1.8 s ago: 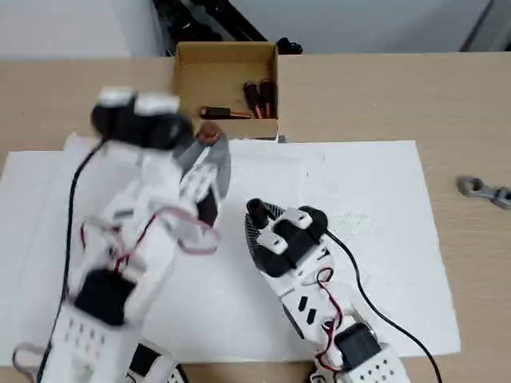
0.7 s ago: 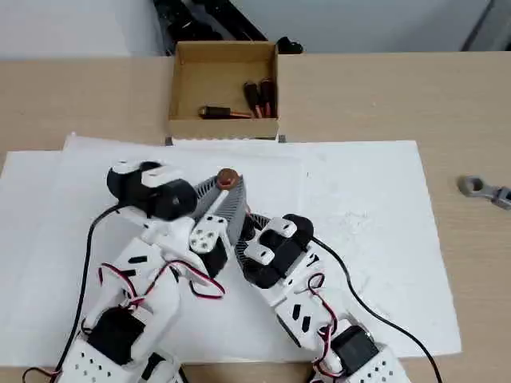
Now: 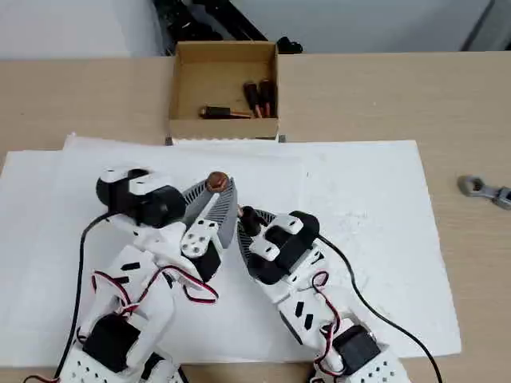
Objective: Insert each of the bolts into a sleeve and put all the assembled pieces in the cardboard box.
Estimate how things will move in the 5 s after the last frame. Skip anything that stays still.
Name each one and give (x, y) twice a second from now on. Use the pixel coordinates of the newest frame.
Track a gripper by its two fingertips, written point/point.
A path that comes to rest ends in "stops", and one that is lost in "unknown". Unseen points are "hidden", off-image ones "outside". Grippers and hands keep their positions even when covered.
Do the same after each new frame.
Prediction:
copper bolt: (228, 196) (232, 196) (235, 195) (240, 202) (243, 209) (249, 216) hidden hidden hidden hidden hidden
left gripper: (210, 180)/(232, 179) (213, 179)/(236, 177) (216, 177)/(238, 176) (223, 183)/(244, 182) (225, 189)/(249, 191) (222, 201)/(255, 205) (177, 202)/(204, 203) (131, 204)/(152, 201) (97, 205)/(113, 199) (112, 204)/(126, 200) (126, 203)/(139, 202)
right gripper: (240, 222)/(256, 210) (240, 222)/(256, 210) (240, 222)/(256, 210) (241, 222)/(257, 210) (240, 223)/(256, 211) (240, 218)/(257, 206) (241, 199)/(258, 188) (242, 179)/(259, 169) (242, 157)/(259, 148) (241, 126)/(257, 118) (239, 94)/(255, 88)

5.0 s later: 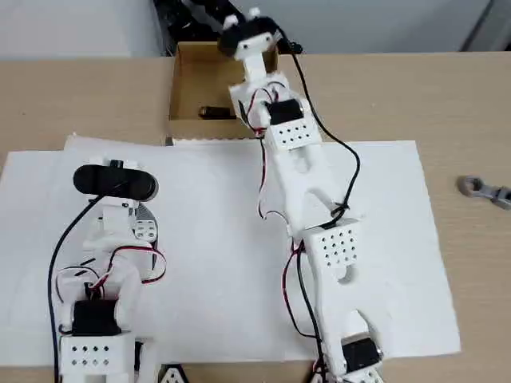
left gripper: (126, 203)/(139, 202) (125, 202)/(137, 201) (125, 203)/(137, 202) (129, 215)/(141, 215) (131, 224)/(144, 224) (128, 239)/(141, 238) (117, 242)/(130, 241) (116, 248)/(128, 246) (114, 253)/(127, 252) stops
right gripper: (239, 94)/(255, 88) (228, 100)/(250, 93) (289, 82)/(315, 77) (369, 190)/(397, 185) (370, 253)/(387, 252) (362, 258)/(376, 258) (353, 270)/(366, 270) (353, 272)/(366, 271) stops

